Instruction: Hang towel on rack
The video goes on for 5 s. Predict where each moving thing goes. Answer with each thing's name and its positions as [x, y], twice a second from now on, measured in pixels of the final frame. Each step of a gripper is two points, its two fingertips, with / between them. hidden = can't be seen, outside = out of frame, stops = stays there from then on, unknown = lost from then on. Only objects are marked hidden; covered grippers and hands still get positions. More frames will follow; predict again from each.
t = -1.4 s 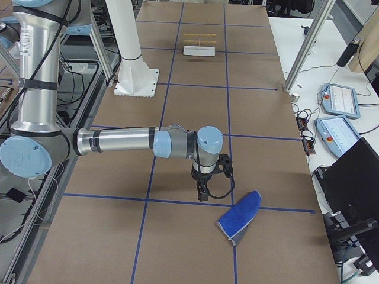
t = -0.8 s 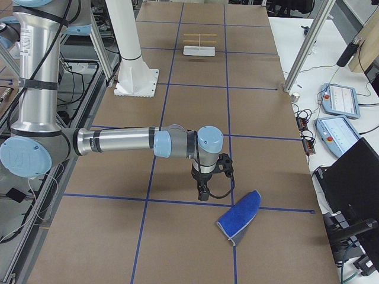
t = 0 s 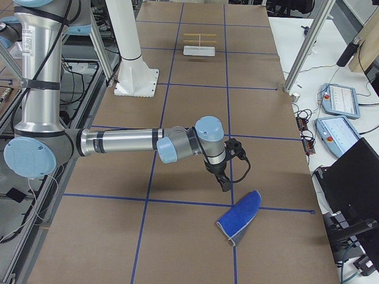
blue and grey towel: [240, 217] [240, 217] [240, 217] [240, 217] [240, 217] [240, 217] [240, 217] [240, 217] [240, 218] [244, 216] [249, 213]
robot's right gripper: [214, 173]/[224, 190] [231, 161]/[243, 176] [235, 167]/[248, 179] [241, 183]/[254, 193] [249, 184]/[261, 193] [248, 186]/[260, 195] [247, 191]/[258, 198] [249, 196]/[257, 201] [251, 197]/[256, 201] [261, 203]/[261, 203] [269, 193]/[269, 193]

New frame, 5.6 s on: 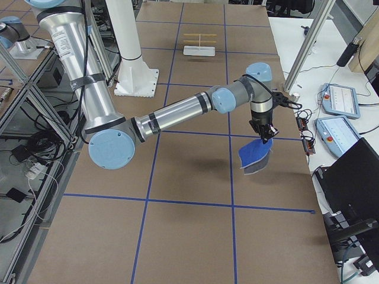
blue and grey towel: [256, 156] [243, 121] [231, 88] [224, 71] [217, 56] [214, 53] [207, 50] [209, 49] stops
robot's left gripper: outside outside outside [222, 15]/[226, 13] [217, 26]/[223, 23] [215, 28]/[222, 25] [214, 29]/[222, 25] [212, 30]/[221, 27] [210, 32]/[219, 29] [211, 35]/[217, 32] [214, 34]/[214, 34]
robot's right gripper: [264, 141]/[265, 141] [252, 96]/[252, 96] [238, 72]/[239, 72] [229, 55]/[229, 55] [219, 41]/[220, 41] [210, 35]/[211, 35] [209, 35]/[209, 35] [211, 33]/[211, 33] stops

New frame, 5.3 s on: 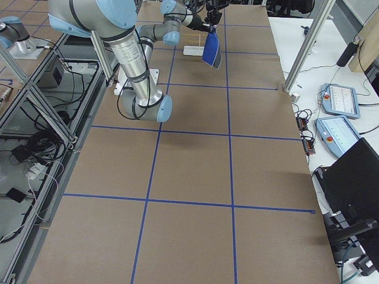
blue and grey towel: [212, 50] [212, 48] [212, 47] [213, 45] [211, 43] [209, 40] [208, 39] [209, 40] [209, 42] stops
robot's left gripper: [214, 34]/[214, 34] [214, 33]/[215, 33] [217, 30]/[217, 30] [215, 28]/[216, 27] [215, 26]/[215, 26] [213, 26]/[213, 26] [210, 26]/[210, 26] [210, 27]/[210, 27] [210, 26]/[211, 27] [214, 19]/[214, 22] [218, 1]/[215, 6]
robot's right gripper: [212, 33]/[213, 33] [208, 33]/[213, 36] [207, 38]/[216, 45] [223, 55]/[231, 65] [239, 74]/[244, 86] [244, 97]/[249, 110] [243, 109]/[250, 122] [245, 113]/[252, 126] [250, 133]/[258, 148] [245, 162]/[254, 179] [232, 180]/[240, 200]

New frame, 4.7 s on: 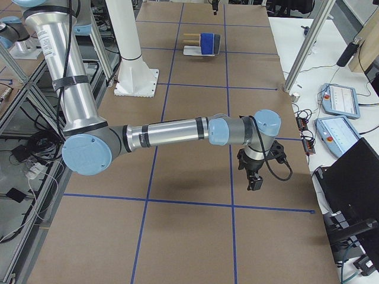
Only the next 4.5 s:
robot's left gripper: [216, 13]/[215, 16] outside/[213, 0] outside outside outside stops
robot's right gripper: [241, 170]/[250, 188] [225, 189]/[232, 209] [217, 196]/[223, 216] [212, 191]/[218, 211] [210, 191]/[216, 211] [209, 191]/[216, 211] [209, 191]/[215, 212] [210, 190]/[216, 210] stops

